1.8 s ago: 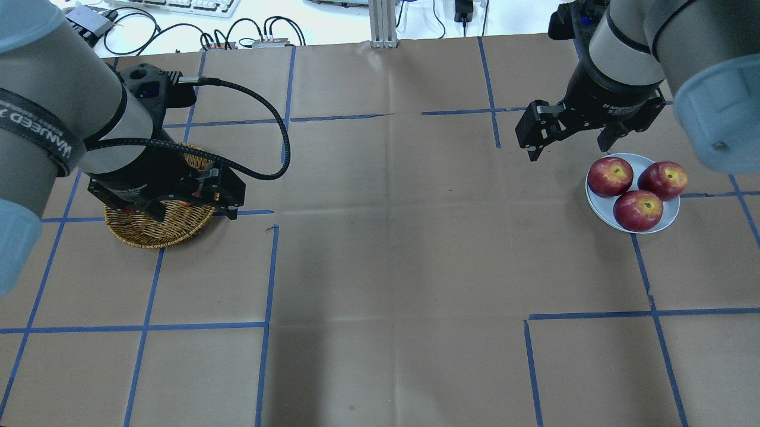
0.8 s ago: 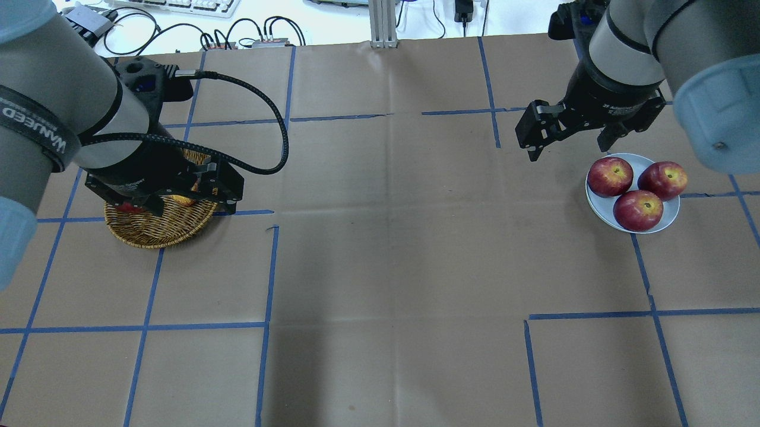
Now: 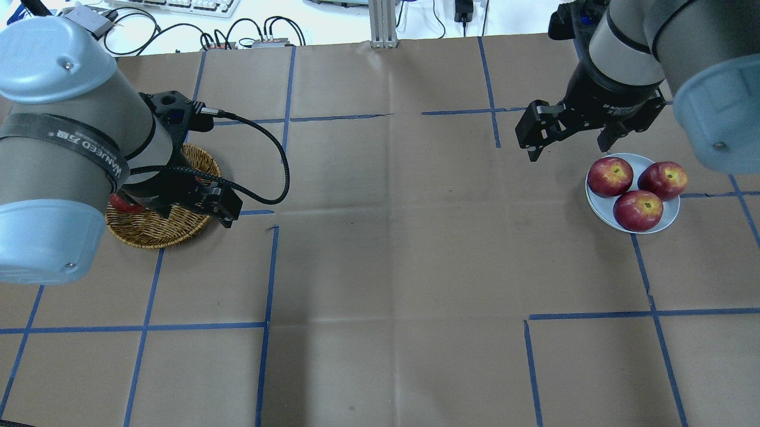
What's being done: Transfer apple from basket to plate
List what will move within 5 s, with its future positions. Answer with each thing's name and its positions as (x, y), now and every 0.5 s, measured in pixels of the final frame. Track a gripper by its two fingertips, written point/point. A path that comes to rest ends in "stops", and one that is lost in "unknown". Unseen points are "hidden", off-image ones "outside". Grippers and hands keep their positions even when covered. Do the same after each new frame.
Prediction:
red-yellow apple: hidden (183, 192) (183, 192) (183, 192) (183, 192) (181, 189) (182, 173) (244, 168) (331, 187) (383, 199) (394, 204)
robot's left gripper: (169, 211)/(226, 220) (148, 183)/(193, 197) (154, 167)/(193, 179) (166, 178)/(203, 188) (170, 186)/(205, 195) (174, 186)/(201, 193) (175, 169)/(198, 173) (233, 164)/(259, 165) (317, 186)/(342, 185) (366, 198)/(391, 197) (377, 203)/(401, 202)
robot's right gripper: (533, 154)/(598, 146) (533, 155)/(598, 147) (535, 154)/(600, 146) (545, 145)/(610, 138) (540, 131)/(604, 124) (533, 133)/(596, 125) stops

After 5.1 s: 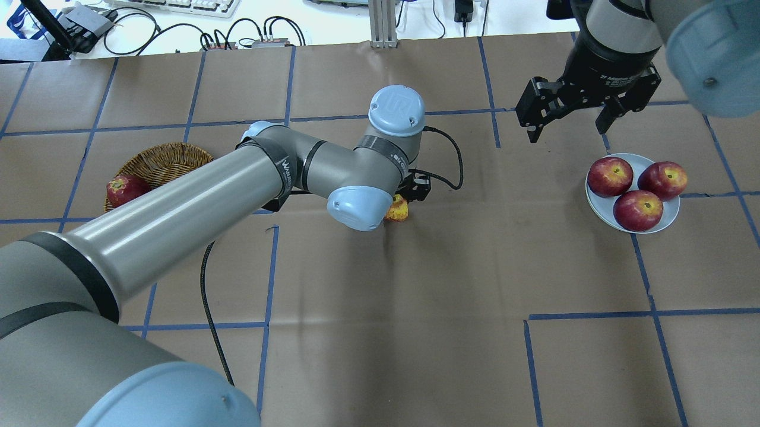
robot's left gripper: (377, 203)/(402, 203) (378, 203)/(404, 203) (371, 199)/(412, 198) (364, 180)/(410, 178) (289, 161)/(342, 163) (198, 157)/(256, 161) (175, 158)/(236, 162) (166, 176)/(228, 181) (171, 184)/(232, 188) stops
robot's right gripper: (534, 137)/(596, 129) (534, 137)/(596, 129) (533, 137)/(596, 129) (534, 137)/(597, 129) (533, 134)/(596, 126) (504, 133)/(566, 126) (426, 148)/(482, 143) (388, 169)/(437, 164) (374, 182)/(418, 178) (376, 194)/(417, 190) (380, 199)/(415, 196)

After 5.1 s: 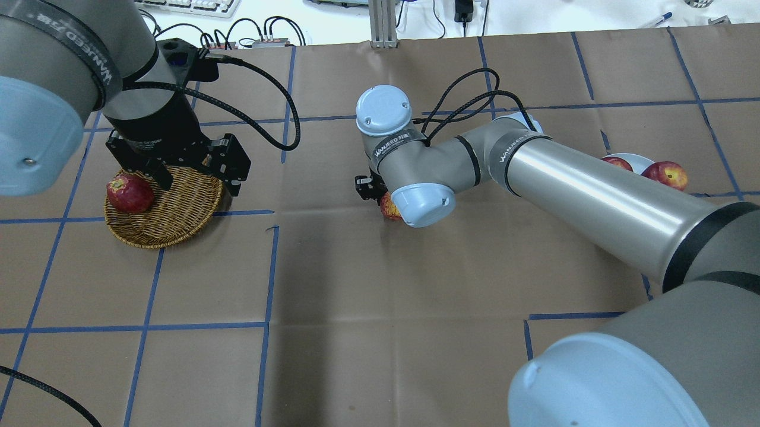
red-yellow apple: (395, 204) (404, 190) (497, 176) (598, 162) (659, 159) (663, 167) (657, 169) stops
robot's right gripper: (381, 199)/(413, 196) (391, 187)/(415, 185) (486, 151)/(514, 148) (590, 150)/(618, 146) (641, 159)/(668, 154) (642, 167)/(668, 162) (636, 169)/(661, 165) (635, 164)/(672, 157) (642, 144)/(690, 135) (606, 142)/(662, 133) (538, 155)/(600, 146)

